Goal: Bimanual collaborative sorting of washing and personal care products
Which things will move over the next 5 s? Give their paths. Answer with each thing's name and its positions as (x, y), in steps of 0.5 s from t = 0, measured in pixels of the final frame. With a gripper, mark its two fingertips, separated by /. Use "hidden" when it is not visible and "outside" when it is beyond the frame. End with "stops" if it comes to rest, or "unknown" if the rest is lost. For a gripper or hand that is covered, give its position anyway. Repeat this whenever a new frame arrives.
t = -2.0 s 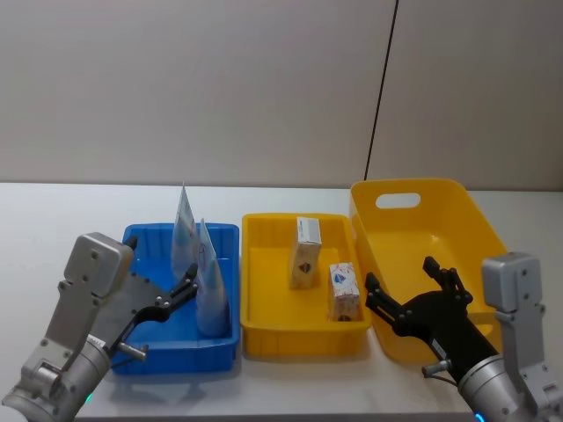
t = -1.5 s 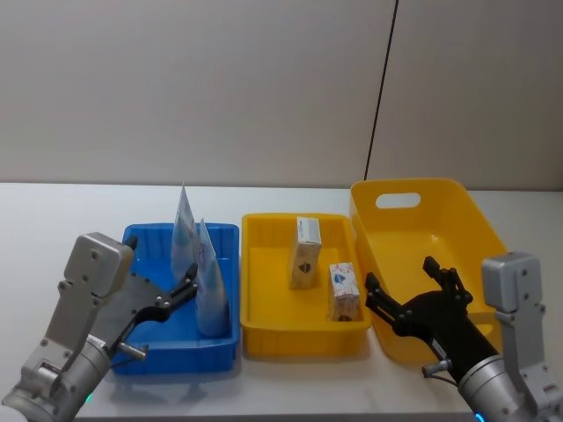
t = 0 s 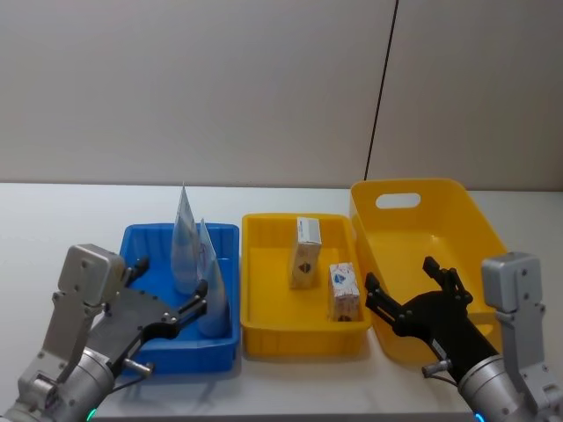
light blue cleanser tube: (211, 286) (211, 286) (211, 285) (210, 285) (210, 284) (208, 281) (204, 276) (203, 258) (202, 233) (201, 208) (228, 222)
left gripper: (144, 262)/(204, 284) (168, 266)/(225, 286) (178, 267)/(233, 284) (179, 264)/(232, 279) (180, 261)/(232, 274) (182, 260)/(227, 269) (184, 260)/(219, 263) (186, 245)/(216, 247) (189, 221)/(216, 224) (191, 197)/(216, 201) (222, 211)/(246, 216)

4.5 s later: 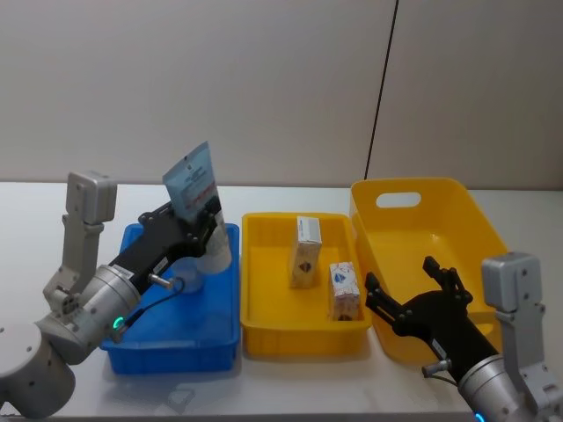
light blue cleanser tube: (201, 208) (228, 222) (256, 235) (261, 240) (263, 242) (263, 242) (263, 242) (263, 245) (266, 248) (268, 250) (289, 234)
left gripper: (191, 197)/(216, 201) (222, 211)/(246, 216) (253, 224)/(275, 231) (260, 229)/(281, 236) (262, 230)/(283, 238) (262, 230)/(284, 239) (262, 230)/(284, 239) (260, 229)/(282, 237) (259, 229)/(281, 238) (258, 227)/(285, 241) (262, 221)/(296, 250)
right gripper: (370, 277)/(428, 260) (365, 279)/(422, 261) (359, 281)/(416, 262) (333, 297)/(385, 269) (304, 311)/(352, 273) (270, 306)/(318, 265) (243, 298)/(290, 261) (232, 297)/(275, 258) (239, 282)/(267, 266) (241, 280)/(267, 266) (258, 254)/(287, 247)

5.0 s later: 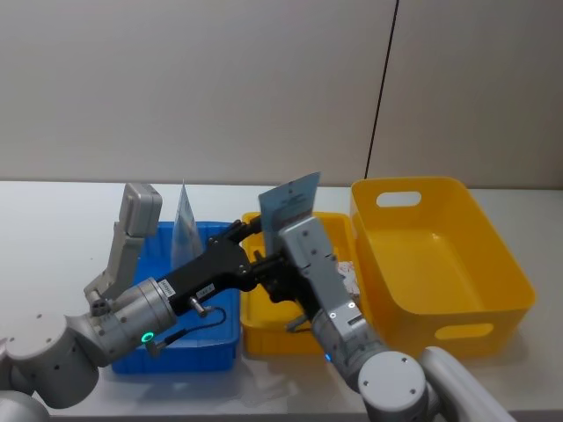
light blue cleanser tube: (289, 234) (356, 199) (441, 167) (468, 178) (464, 202) (461, 216) (451, 242) (447, 266) (448, 265) (453, 258) (465, 264)
right gripper: (258, 254)/(287, 247) (321, 215)/(351, 209) (398, 186)/(431, 183) (427, 208)/(460, 206) (426, 236)/(459, 232) (424, 243)/(458, 240) (420, 247)/(462, 242) (416, 248)/(471, 243) (418, 243)/(473, 240) (428, 223)/(485, 228) (431, 218)/(489, 225)

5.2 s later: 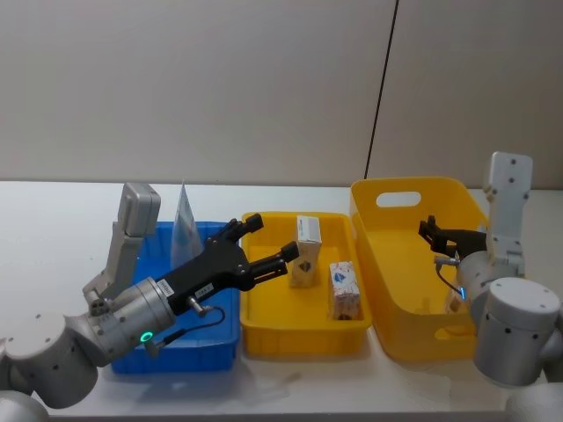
left gripper: (259, 220)/(296, 250) (259, 220)/(296, 250) (259, 220)/(296, 250) (257, 221)/(294, 251) (231, 230)/(273, 258) (206, 239)/(253, 266) (177, 243)/(230, 271) (146, 241)/(204, 270) (134, 239)/(195, 268) stops
right gripper: (431, 219)/(489, 226) (431, 215)/(491, 222) (434, 193)/(495, 200) (432, 186)/(494, 191) (408, 221)/(468, 218) (383, 256)/(442, 244) (371, 274)/(430, 258) (370, 277)/(428, 260) (370, 277)/(428, 260) (370, 277)/(428, 260) (359, 283)/(417, 266)

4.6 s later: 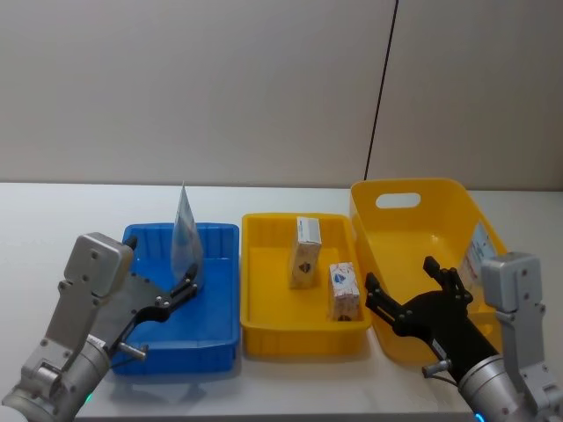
pink and white patterned soap box: (344, 293) (344, 293) (344, 293) (344, 293) (344, 293) (344, 293) (344, 293) (344, 293) (343, 293) (339, 292) (332, 285)
right gripper: (370, 277)/(428, 260) (357, 284)/(414, 267) (344, 287)/(401, 271) (329, 283)/(386, 270) (311, 285)/(368, 272) (310, 290)/(364, 277) (316, 289)/(369, 277) (314, 291)/(365, 279) (311, 293)/(361, 281) (317, 292)/(353, 283) (317, 284)/(345, 278)

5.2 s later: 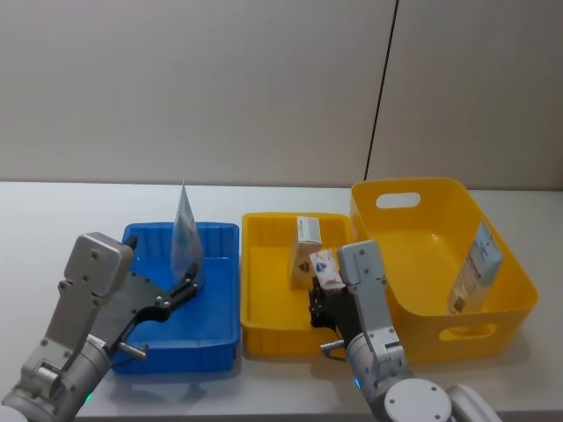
pink and white patterned soap box: (329, 280) (324, 227) (360, 177) (439, 161) (471, 197) (460, 245) (439, 273) (428, 284) (416, 295) (411, 300) (411, 300)
right gripper: (315, 280)/(342, 273) (314, 224)/(341, 221) (356, 169)/(383, 170) (438, 151)/(466, 154) (467, 186)/(494, 188) (453, 233)/(480, 234) (431, 255)/(463, 254) (419, 250)/(460, 247) (406, 245)/(458, 240) (394, 250)/(450, 241) (382, 260)/(439, 248)

